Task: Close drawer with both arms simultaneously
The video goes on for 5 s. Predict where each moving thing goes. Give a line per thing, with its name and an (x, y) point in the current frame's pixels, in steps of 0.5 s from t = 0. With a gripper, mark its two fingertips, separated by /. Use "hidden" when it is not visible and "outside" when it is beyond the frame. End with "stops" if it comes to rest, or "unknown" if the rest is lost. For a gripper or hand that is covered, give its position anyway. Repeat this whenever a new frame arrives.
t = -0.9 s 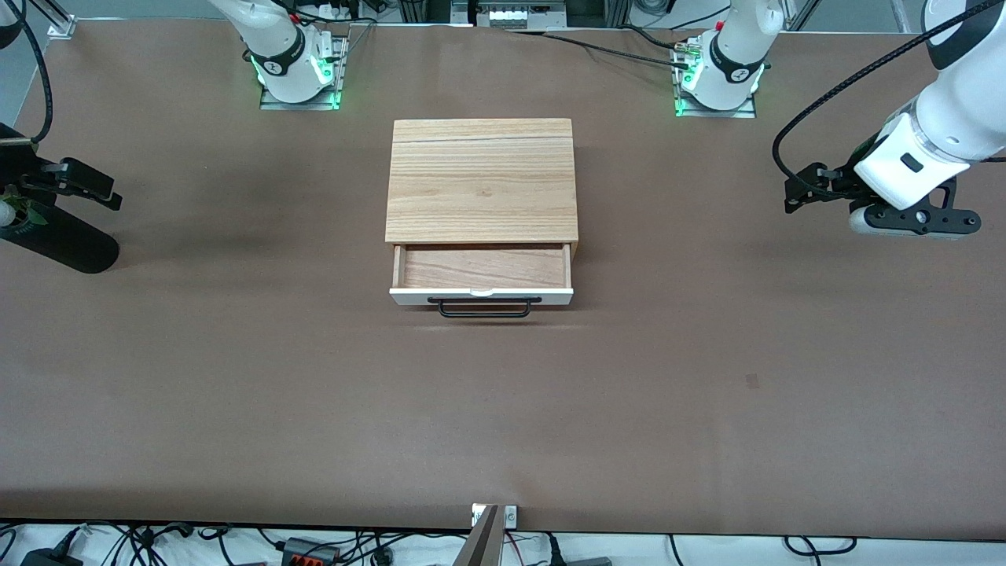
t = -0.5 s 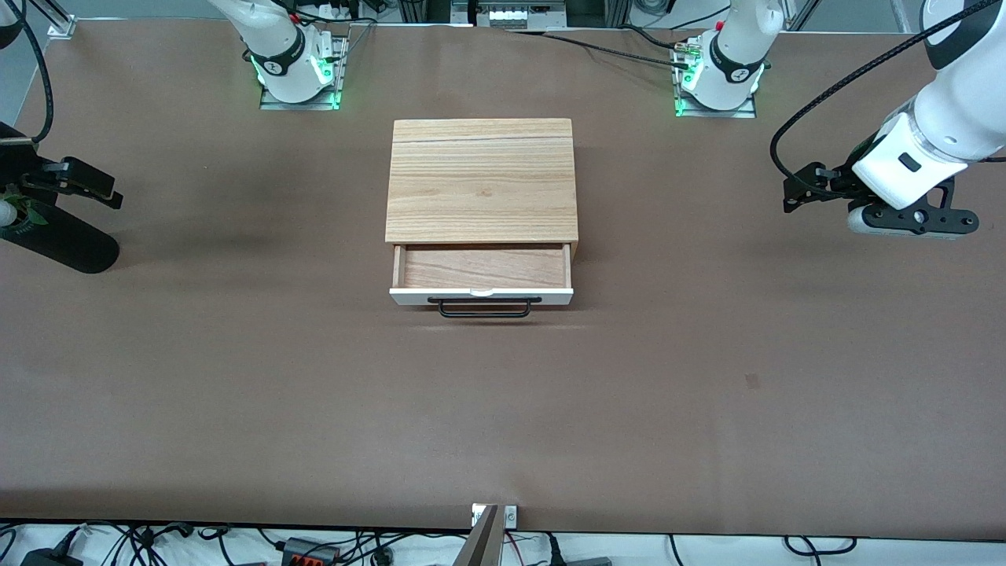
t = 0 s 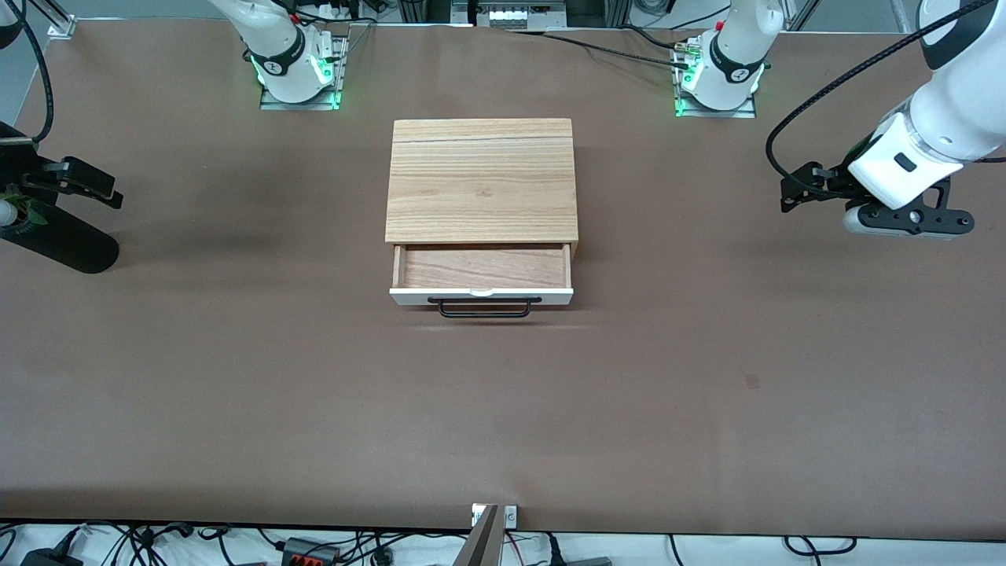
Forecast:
white drawer with black handle: (481, 277) (481, 277) (481, 277) (481, 277) (481, 277) (481, 277) (482, 275) (483, 271) (485, 260) (488, 253) (484, 251)
robot's left gripper: (782, 208)/(841, 213) (737, 221)/(789, 228) (675, 270)/(719, 277) (594, 313)/(635, 321) (541, 307)/(583, 317) (552, 314)/(595, 325) (545, 305)/(588, 317) (543, 291)/(584, 303) (544, 272)/(585, 285) (540, 255)/(579, 267) (543, 253)/(582, 264)
robot's right gripper: (58, 201)/(118, 203) (61, 198)/(121, 200) (119, 212)/(174, 211) (245, 309)/(292, 305) (342, 346)/(386, 350) (382, 338)/(425, 339) (390, 333)/(433, 333) (388, 313)/(431, 314) (388, 294)/(431, 294) (388, 272)/(431, 272) (380, 259)/(423, 260)

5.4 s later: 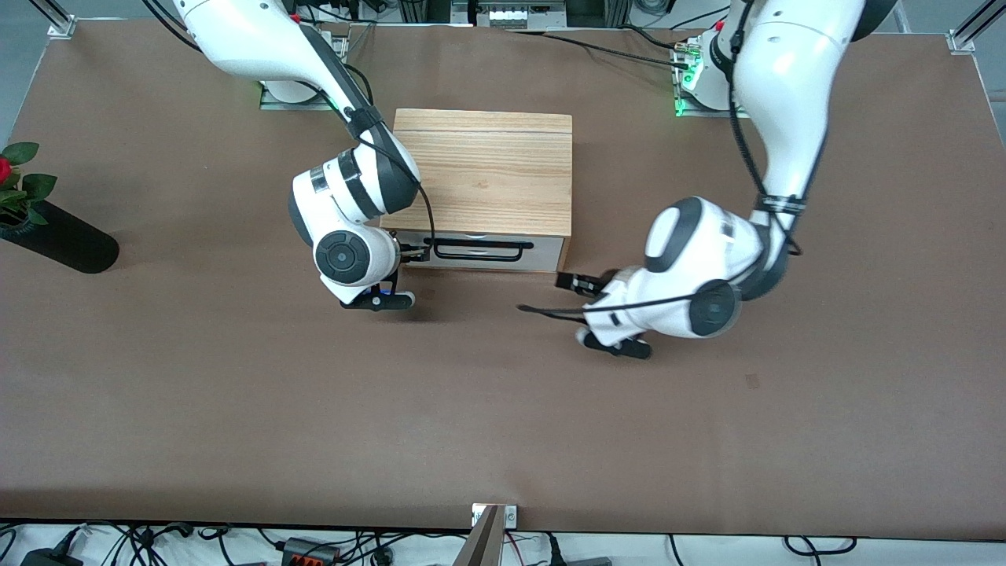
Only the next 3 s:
robot's left gripper: (560, 283)/(601, 293) (644, 320)/(686, 323) (718, 303)/(769, 306) (792, 261)/(850, 259) (777, 225)/(836, 223) stops
robot's right gripper: (371, 252)/(415, 253) (362, 267)/(411, 267) (231, 275)/(284, 288) (125, 236)/(188, 242) (92, 225)/(150, 226) (71, 195)/(131, 199) (75, 200)/(134, 203)

